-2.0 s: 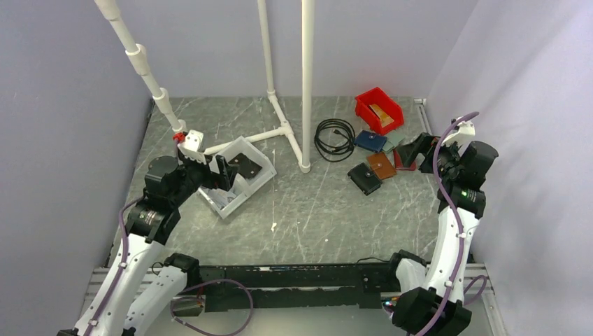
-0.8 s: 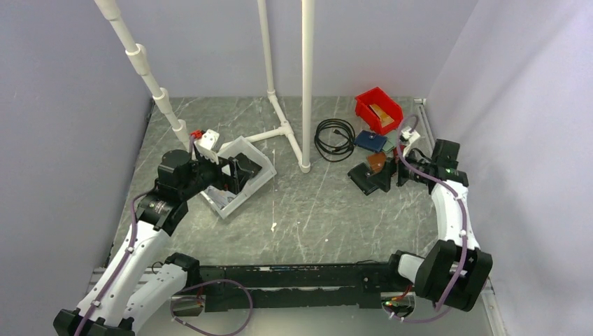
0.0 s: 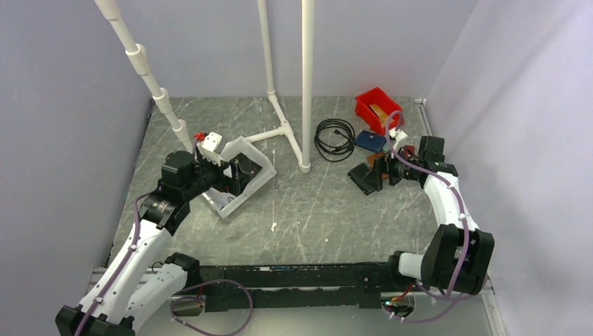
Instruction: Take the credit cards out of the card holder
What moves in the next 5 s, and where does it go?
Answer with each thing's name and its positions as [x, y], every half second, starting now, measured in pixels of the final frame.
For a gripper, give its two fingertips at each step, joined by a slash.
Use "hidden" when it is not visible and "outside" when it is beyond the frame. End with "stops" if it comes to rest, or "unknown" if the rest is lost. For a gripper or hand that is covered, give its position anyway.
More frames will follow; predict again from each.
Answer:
black card holder: [364, 178] [364, 178] [364, 178] [364, 178] [364, 178] [364, 178] [364, 178] [359, 177] [343, 180] [325, 191] [319, 201]
robot's left gripper: [230, 164]/[252, 175] [231, 165]/[252, 176] [231, 165]/[253, 177] [232, 165]/[253, 177] [232, 165]/[254, 177] [233, 165]/[254, 178] [238, 167]/[257, 181] [245, 168]/[262, 183] [276, 196]/[289, 205] [287, 204]/[304, 215] [287, 204]/[304, 215]
robot's right gripper: [362, 180]/[377, 170] [364, 176]/[381, 171] [373, 175]/[384, 174] [374, 177]/[383, 179] [375, 181]/[384, 184] [375, 180]/[382, 186] [376, 181]/[378, 183] [373, 179]/[373, 179] [351, 177]/[351, 177] [329, 188]/[329, 188] [330, 195]/[330, 195]

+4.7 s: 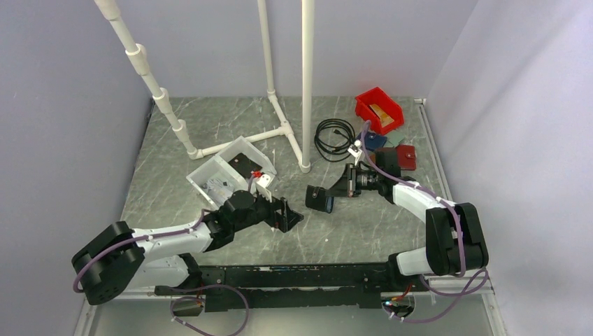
robot's left gripper: [286, 204]/[303, 216] [289, 201]/[305, 211] [285, 195]/[302, 200] [284, 198]/[300, 198] [293, 199]/[305, 199] [297, 200]/[307, 200] [301, 199]/[308, 198] [306, 198]/[307, 198] [306, 198]/[306, 198] [301, 201]/[301, 201] [302, 202]/[302, 202]
robot's right gripper: [326, 193]/[326, 193] [332, 198]/[335, 198] [324, 195]/[332, 183] [317, 203]/[321, 184] [314, 199]/[319, 186] [314, 201]/[319, 190] [317, 201]/[320, 192] [320, 196]/[321, 194] [320, 196]/[321, 195] [328, 193]/[328, 193] [320, 201]/[323, 193]

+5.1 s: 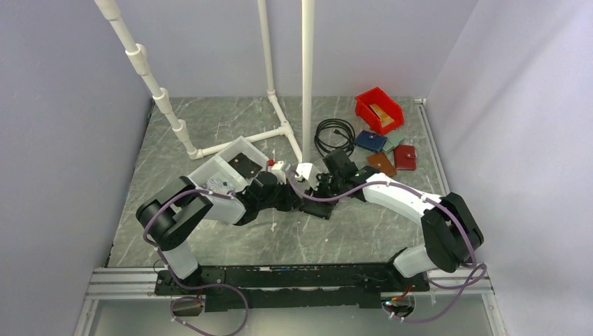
robot's left gripper: [304, 203]/[304, 203] [305, 205]/[305, 205] [305, 205]/[305, 205] [305, 205]/[305, 205] [303, 205]/[303, 205] [299, 210]/[299, 210] [286, 207]/[292, 208] [275, 204]/[292, 203] [275, 205]/[290, 198] [285, 209]/[304, 202] [286, 215]/[304, 209]
robot's right gripper: [317, 205]/[320, 195] [316, 206]/[318, 200] [317, 199]/[317, 199] [318, 198]/[318, 198] [319, 196]/[319, 195] [331, 191]/[331, 190] [334, 196]/[334, 196] [337, 198]/[337, 198] [335, 200]/[340, 194] [330, 194]/[334, 185] [319, 205]/[319, 205]

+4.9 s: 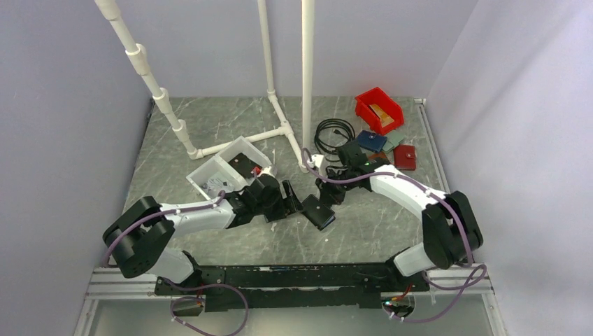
black card holder: [317, 212] [319, 211] [321, 211] [321, 211] [321, 211] [320, 211] [320, 212] [320, 213] [319, 213] [315, 216] [307, 220]
robot's left gripper: [286, 215]/[304, 208] [290, 214]/[306, 208] [292, 216]/[307, 211] [295, 216]/[309, 211] [296, 216]/[311, 211] [298, 216]/[313, 210] [296, 216]/[310, 209] [297, 211]/[309, 203] [298, 210]/[308, 203] [301, 212]/[302, 212] [288, 216]/[288, 216]
robot's right gripper: [320, 203]/[320, 202] [323, 207]/[324, 206] [325, 205]/[327, 201] [327, 205]/[331, 199] [323, 207]/[326, 202] [319, 206]/[320, 204] [316, 209]/[317, 208] [314, 213]/[315, 212] [313, 216]/[313, 215] [312, 221]/[312, 217] [311, 221]/[311, 218]

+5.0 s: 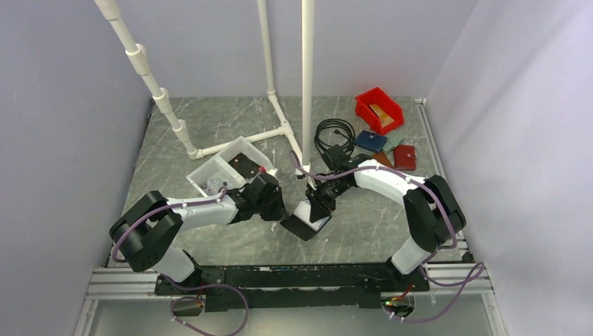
robot's right gripper: [310, 221]/[311, 218] [311, 220]/[311, 216] [315, 216]/[317, 210] [315, 217]/[317, 211] [313, 223]/[314, 218] [308, 234]/[308, 230] [306, 234]/[306, 230] [306, 227]/[307, 223] [312, 215]/[314, 210] [312, 217]/[314, 212] [308, 223]/[310, 219]

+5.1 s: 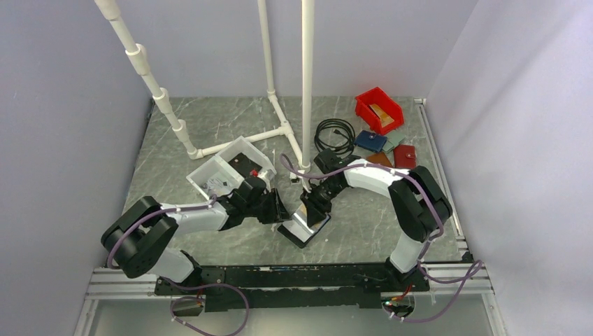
robot's left gripper: [286, 219]/[291, 217] [284, 216]/[293, 213] [286, 216]/[294, 214] [289, 219]/[295, 217] [288, 220]/[291, 220] [287, 220]/[291, 220] [283, 215]/[290, 213] [289, 201]/[295, 200] [302, 215]/[308, 214] [300, 223]/[306, 220] [301, 222]/[305, 220]
robot's right gripper: [308, 226]/[309, 221] [305, 233]/[305, 228] [303, 235]/[303, 231] [303, 236]/[303, 231] [310, 218]/[312, 213] [313, 212]/[315, 208] stops

